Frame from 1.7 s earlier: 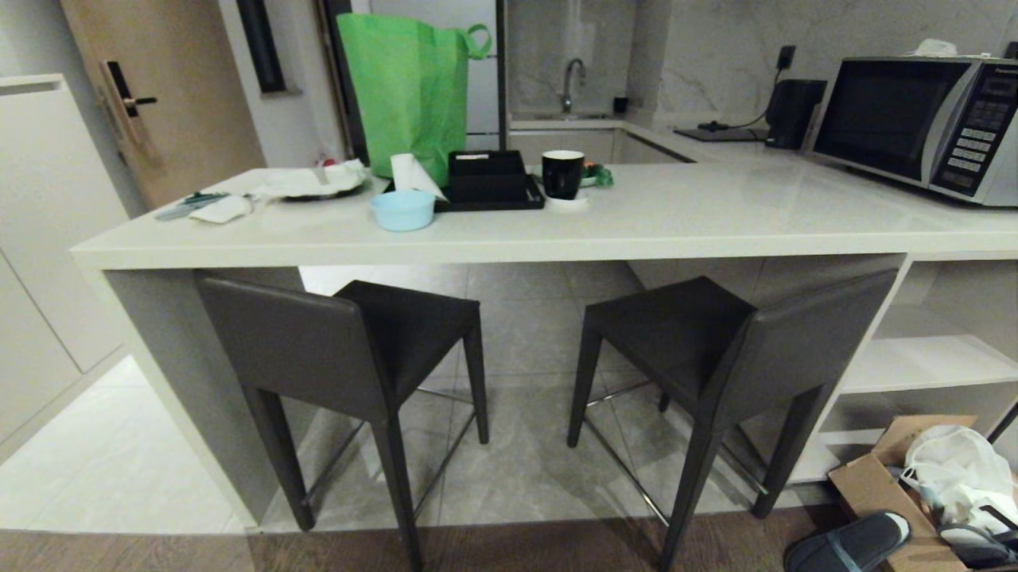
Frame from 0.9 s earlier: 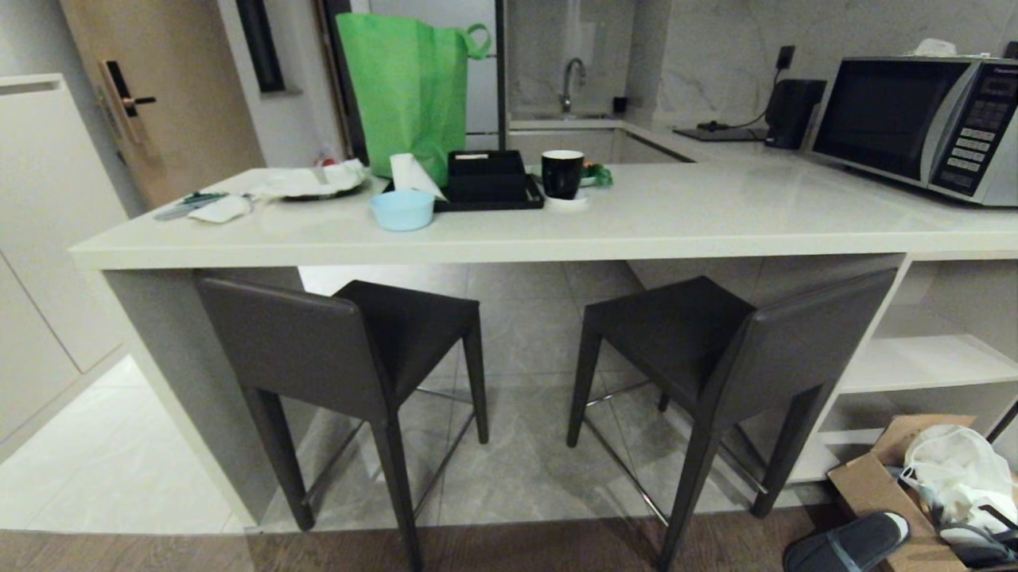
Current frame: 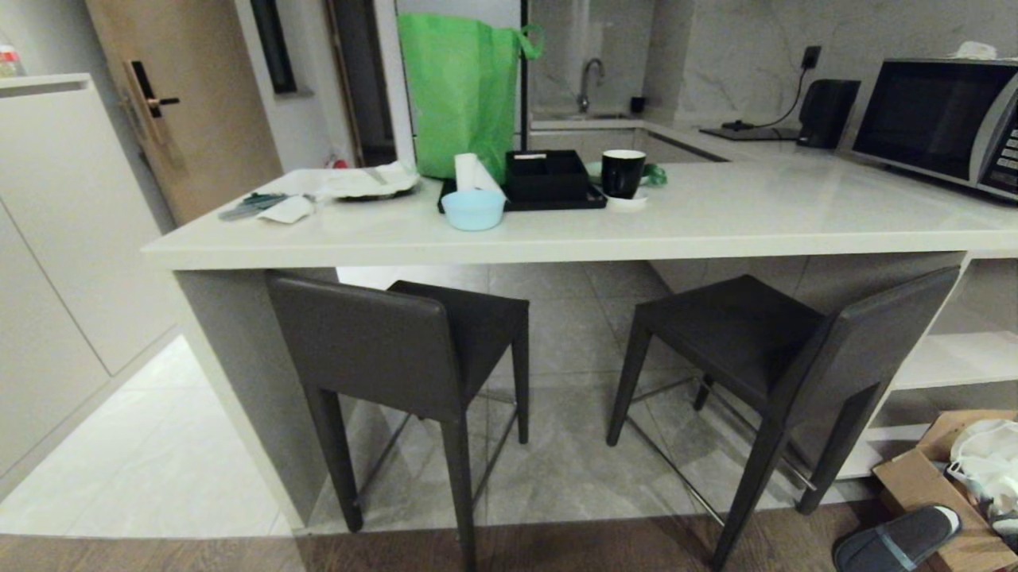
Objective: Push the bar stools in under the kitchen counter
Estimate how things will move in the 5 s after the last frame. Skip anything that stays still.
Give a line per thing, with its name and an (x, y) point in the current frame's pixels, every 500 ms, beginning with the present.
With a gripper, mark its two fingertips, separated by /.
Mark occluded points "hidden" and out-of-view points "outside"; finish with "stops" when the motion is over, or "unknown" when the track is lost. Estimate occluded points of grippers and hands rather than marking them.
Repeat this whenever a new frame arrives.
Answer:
dark grey bar stool: (409, 389) (448, 391) (472, 391) (496, 392) (511, 405) (513, 440) (517, 475) (518, 493) (497, 493) (478, 489) (477, 476)

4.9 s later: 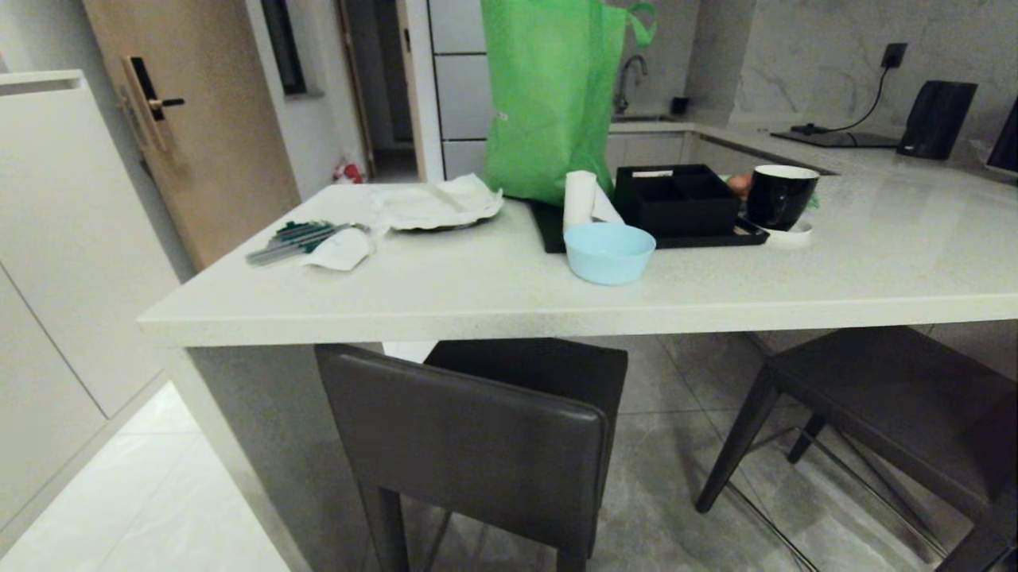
dark grey bar stool: (479, 483) (474, 455) (471, 439) (471, 439) (471, 439) (471, 439) (471, 439) (471, 439) (471, 440) (474, 444) (488, 444)
robot's left gripper: outside outside outside outside (216, 404)/(218, 405) (282, 388)/(283, 390) (307, 352)/(308, 353) (320, 327)/(321, 328) (328, 318)/(329, 319) (353, 326)/(354, 327) (361, 353)/(361, 355)
robot's right gripper: outside outside outside outside (926, 450)/(927, 449) (788, 486)/(788, 484) (702, 504)/(702, 502) (646, 465)/(647, 463) (586, 453)/(587, 451) (599, 442)/(599, 441) (634, 403)/(635, 402)

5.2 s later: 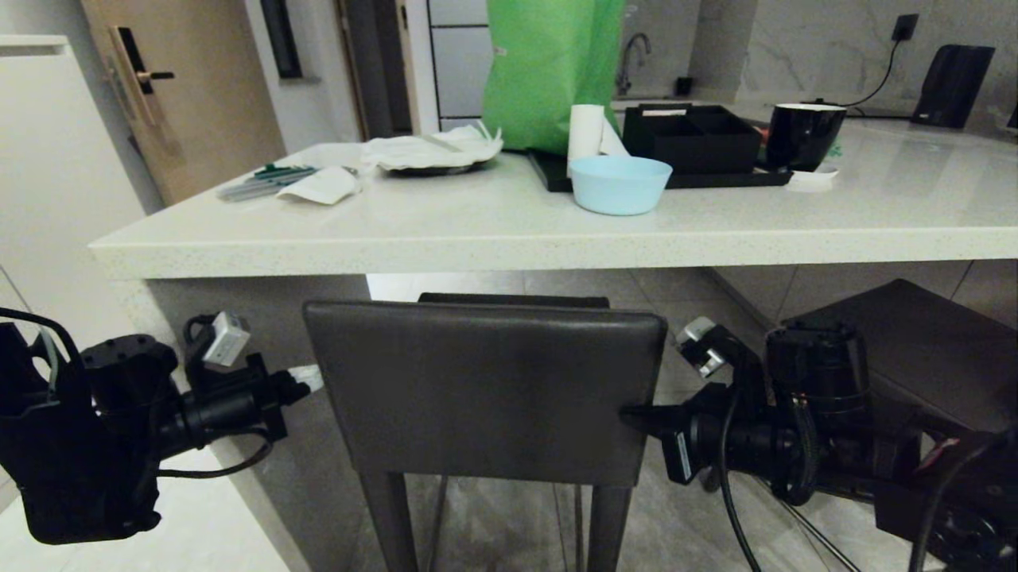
robot's left gripper: (359, 355)/(359, 356) (344, 352)/(345, 354) (288, 358)/(289, 359) (288, 365)/(303, 386) (298, 352)/(301, 399) (327, 341)/(328, 392) (344, 347)/(343, 396) (356, 352)/(354, 400) (359, 349)/(357, 398) (359, 355)/(358, 402) (368, 355)/(366, 403)
robot's right gripper: (632, 391)/(633, 390) (630, 388)/(631, 387) (678, 346)/(678, 345) (684, 371)/(707, 355) (686, 379)/(703, 341) (638, 376)/(656, 331) (598, 373)/(622, 327) (586, 383)/(611, 334) (581, 383)/(610, 335) (575, 389)/(604, 342) (574, 390)/(603, 343)

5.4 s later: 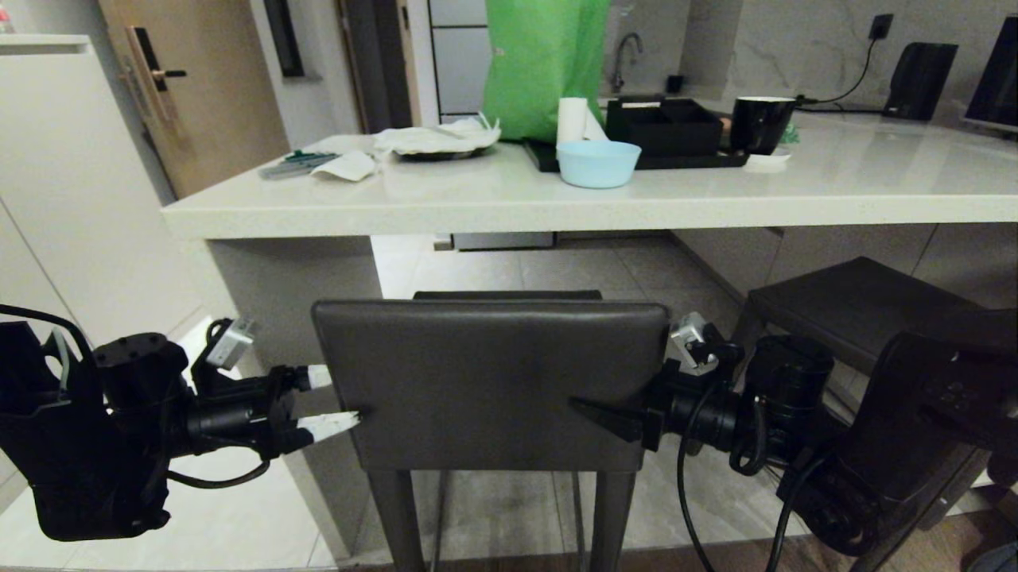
robot's left gripper: (374, 358)/(372, 407) (371, 367)/(368, 418) (366, 374)/(362, 427) (364, 373)/(361, 426) (359, 371)/(356, 423) (311, 361)/(312, 406) (225, 348)/(234, 386) (121, 210)/(126, 202) (111, 185)/(128, 160) (131, 184)/(219, 186) (129, 149)/(157, 150)
robot's right gripper: (574, 392)/(603, 345) (575, 394)/(603, 346) (573, 400)/(602, 351) (573, 401)/(601, 351) (574, 396)/(606, 350) (621, 399)/(649, 358) (748, 340)/(780, 314) (854, 234)/(917, 228) (927, 204)/(994, 210) (970, 201)/outside (1007, 212)/outside

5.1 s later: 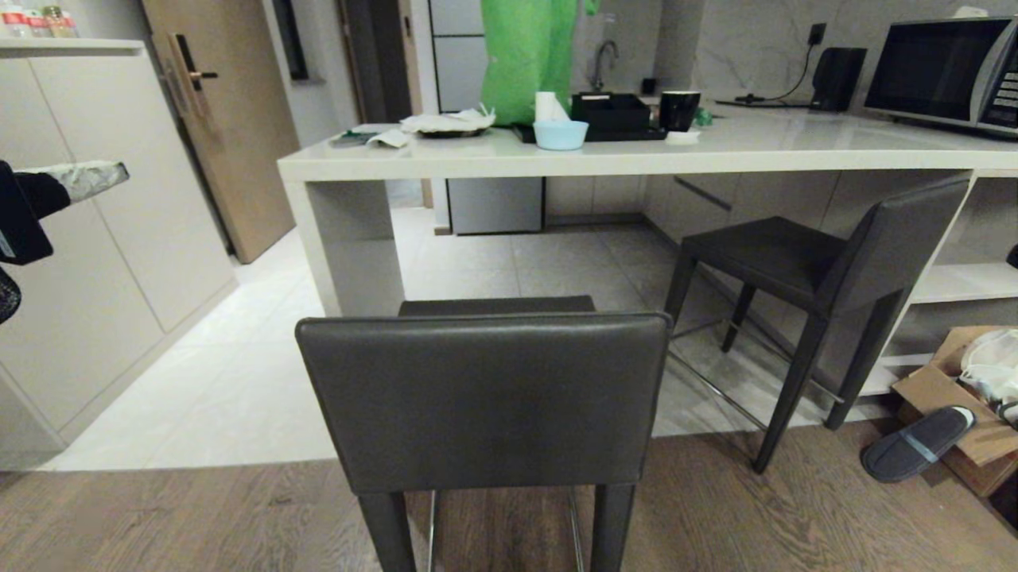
robot's left gripper: (132, 149)/(135, 149) (109, 145)/(112, 145) (76, 184)/(79, 185) outside outside outside outside outside outside outside outside

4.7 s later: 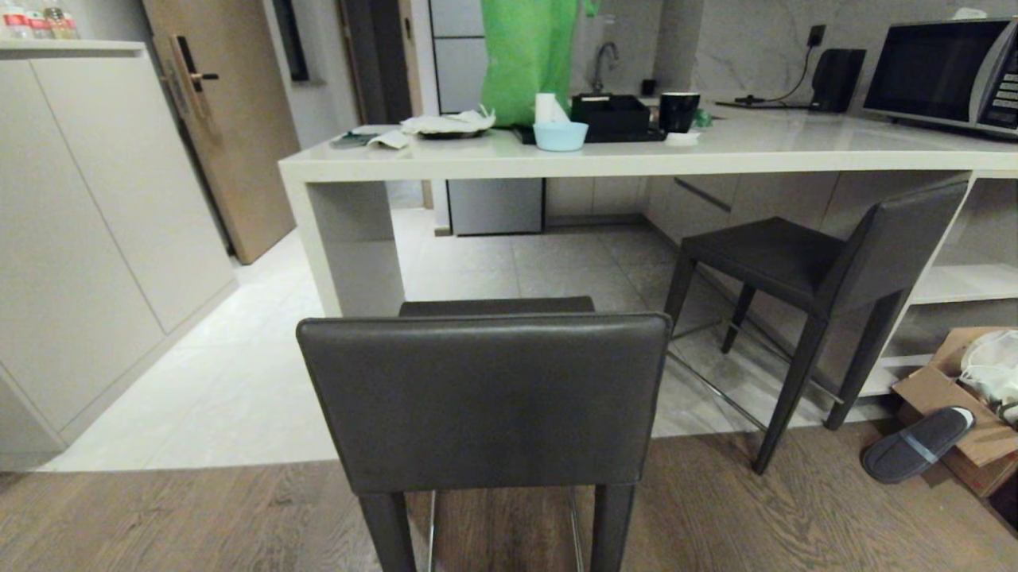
dark grey bar stool: (488, 450) (488, 450) (492, 448) (438, 448) (363, 447) (301, 445) (240, 442) (207, 440) (177, 439) (148, 439) (125, 467)

